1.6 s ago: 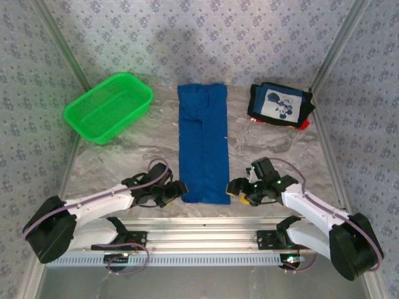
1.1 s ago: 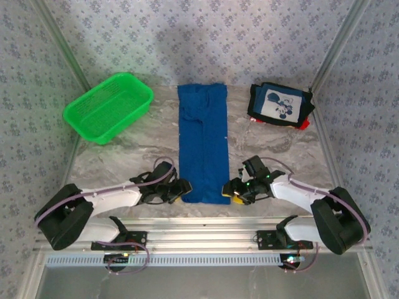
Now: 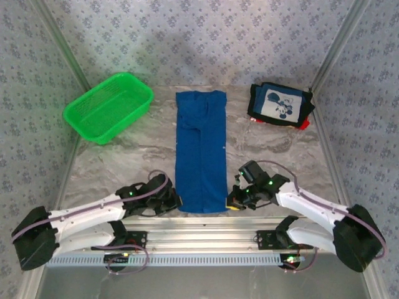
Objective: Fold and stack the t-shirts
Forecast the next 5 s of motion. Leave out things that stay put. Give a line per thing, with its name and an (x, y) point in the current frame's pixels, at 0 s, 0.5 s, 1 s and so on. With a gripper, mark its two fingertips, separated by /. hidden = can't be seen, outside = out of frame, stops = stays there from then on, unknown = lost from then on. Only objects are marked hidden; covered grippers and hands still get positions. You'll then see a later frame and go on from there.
blue printed t-shirt: (201, 152) (201, 147) (200, 142) (199, 139) (199, 138) stops
robot's left gripper: (180, 203)/(180, 203) (183, 210)/(183, 210) (174, 173)/(175, 173) (174, 153)/(174, 153) (177, 143)/(177, 142) (177, 139)/(177, 139) (181, 137)/(181, 137) (176, 134)/(185, 126) (168, 133)/(179, 124) (165, 174)/(176, 166) (170, 171)/(179, 163)
robot's right gripper: (227, 206)/(227, 206) (227, 220)/(228, 220) (222, 172)/(222, 172) (223, 147)/(223, 147) (223, 139)/(224, 139) (222, 139)/(222, 139) (221, 139)/(221, 139) (220, 127)/(227, 134) (223, 131)/(229, 137) (217, 169)/(225, 175) (215, 169)/(222, 174)

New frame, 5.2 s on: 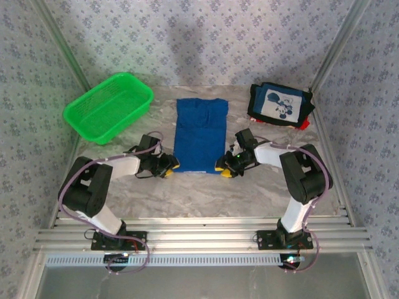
blue printed t-shirt: (200, 135) (201, 147) (203, 159) (203, 164) (203, 157) (204, 155) (204, 154) stops
robot's left gripper: (173, 171)/(178, 166) (176, 173)/(176, 173) (174, 200)/(174, 200) (176, 177)/(176, 177) (174, 153)/(174, 153) (179, 138)/(179, 138) (178, 138)/(178, 138) (172, 136)/(179, 130) (160, 115)/(170, 105) (130, 152)/(148, 145) (119, 168)/(139, 160)
robot's right gripper: (216, 169)/(221, 173) (221, 174)/(221, 174) (225, 204)/(225, 204) (227, 185)/(227, 185) (229, 155)/(229, 155) (233, 142)/(233, 143) (230, 138)/(230, 139) (230, 132)/(235, 138) (237, 127)/(247, 135) (227, 157)/(242, 162) (217, 153)/(233, 157)

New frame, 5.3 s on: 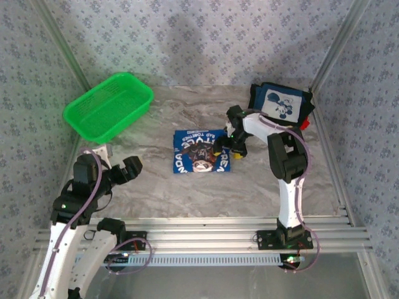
blue printed t-shirt: (202, 151) (201, 151) (200, 146) (228, 119) (243, 100) (258, 94) (273, 93) (278, 100) (280, 105) stops
robot's left gripper: (118, 168)/(138, 160) (118, 171)/(138, 162) (121, 173)/(141, 164) (124, 163)/(144, 156) (123, 161)/(143, 154) (123, 161)/(143, 154) (122, 163)/(142, 156) (121, 165)/(142, 158) (121, 167)/(141, 160) (108, 165)/(131, 157) (105, 162)/(126, 155)
robot's right gripper: (216, 155)/(233, 157) (218, 155)/(223, 155) (221, 142)/(222, 142) (240, 103)/(240, 103) (250, 86)/(251, 86) (269, 82)/(269, 82) (289, 81)/(290, 81) (295, 97)/(298, 98) (305, 108)/(321, 114) (287, 148)/(310, 156) (265, 153)/(286, 156)

